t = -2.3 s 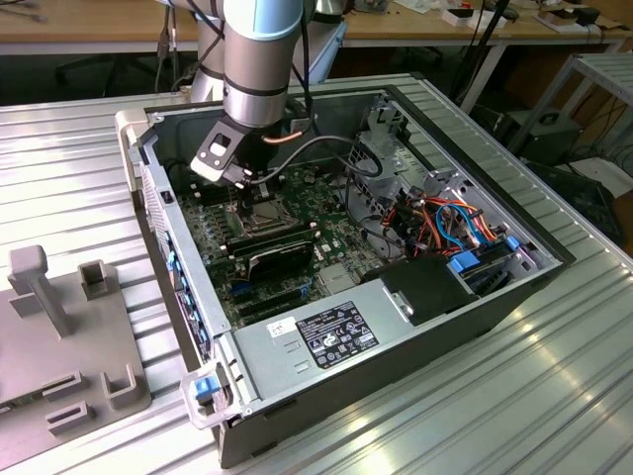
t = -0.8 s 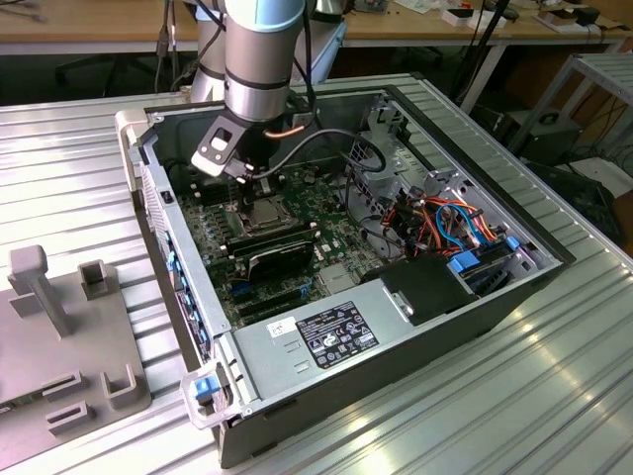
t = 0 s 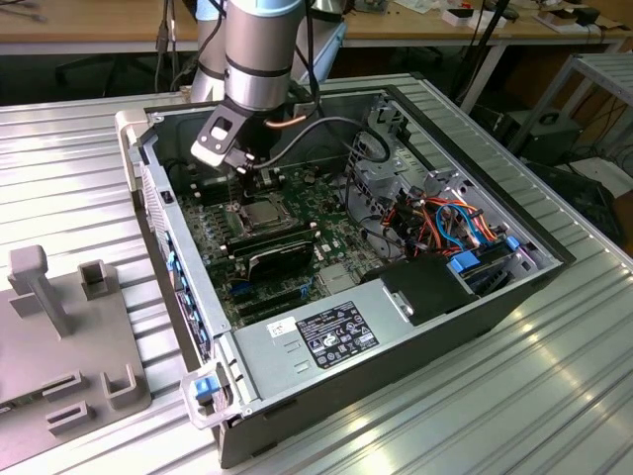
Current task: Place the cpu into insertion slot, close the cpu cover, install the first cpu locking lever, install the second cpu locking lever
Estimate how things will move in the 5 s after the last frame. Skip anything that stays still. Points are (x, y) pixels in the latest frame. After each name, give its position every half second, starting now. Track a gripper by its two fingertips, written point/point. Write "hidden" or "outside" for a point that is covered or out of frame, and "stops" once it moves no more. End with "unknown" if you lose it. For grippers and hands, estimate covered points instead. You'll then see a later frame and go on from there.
gripper: (248, 201)/(248, 201) (246, 205)/(246, 205) (245, 209)/(245, 209) (245, 209)/(245, 209) (245, 208)/(245, 208) (252, 206)/(252, 206) (259, 204)/(258, 204) (262, 205)/(262, 205) stops

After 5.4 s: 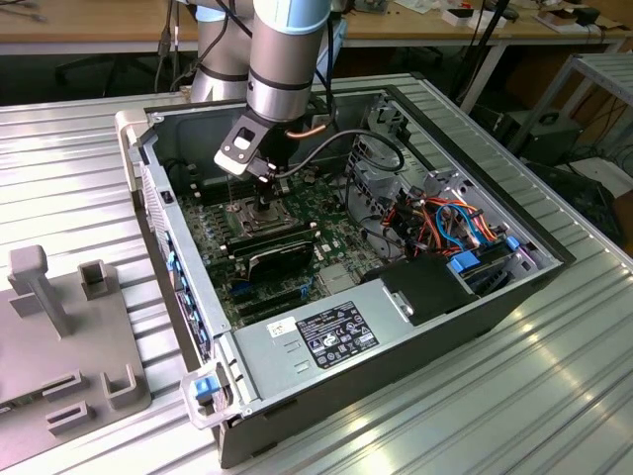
gripper: (263, 207)/(263, 207) (264, 203)/(264, 202) (266, 194)/(265, 193) (267, 184)/(267, 183) (269, 177)/(269, 177) stops

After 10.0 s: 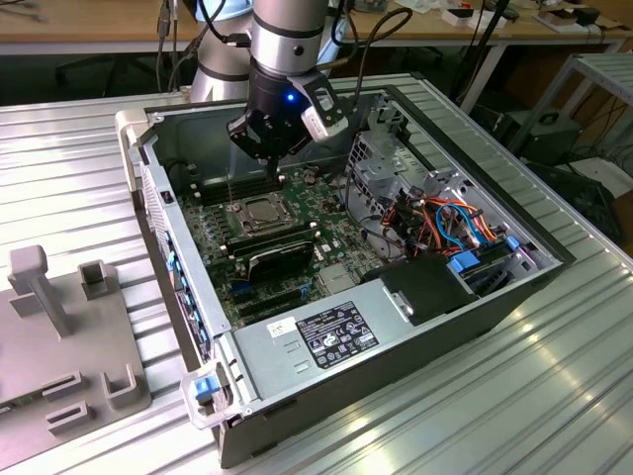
gripper: (271, 173)/(270, 173) (270, 173)/(270, 173) (268, 173)/(267, 173) (263, 175)/(263, 175) (257, 176)/(257, 176) (251, 178)/(251, 179) (247, 179)/(247, 179) (244, 180)/(244, 180) (244, 180)/(243, 180) (239, 181)/(238, 181) (232, 183)/(232, 183)

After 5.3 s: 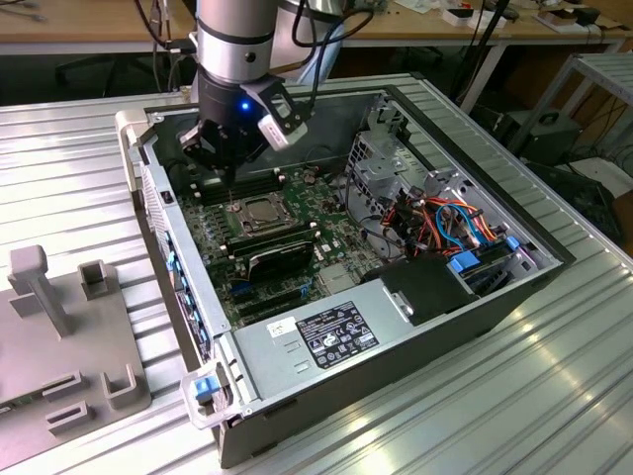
metal cpu locking lever: (229, 189) (229, 189) (229, 189) (230, 189) (231, 189) (233, 189) (234, 189) (236, 189) (239, 190) (244, 192) (244, 192)
gripper: (228, 184)/(227, 184) (225, 184)/(224, 184) (223, 181)/(223, 181) (224, 178)/(223, 178) (230, 176)/(230, 176) (235, 174)/(234, 175) (238, 174)/(237, 174) (241, 174)/(241, 174) (247, 174)/(247, 174) (256, 173)/(255, 174) (256, 174)/(255, 174)

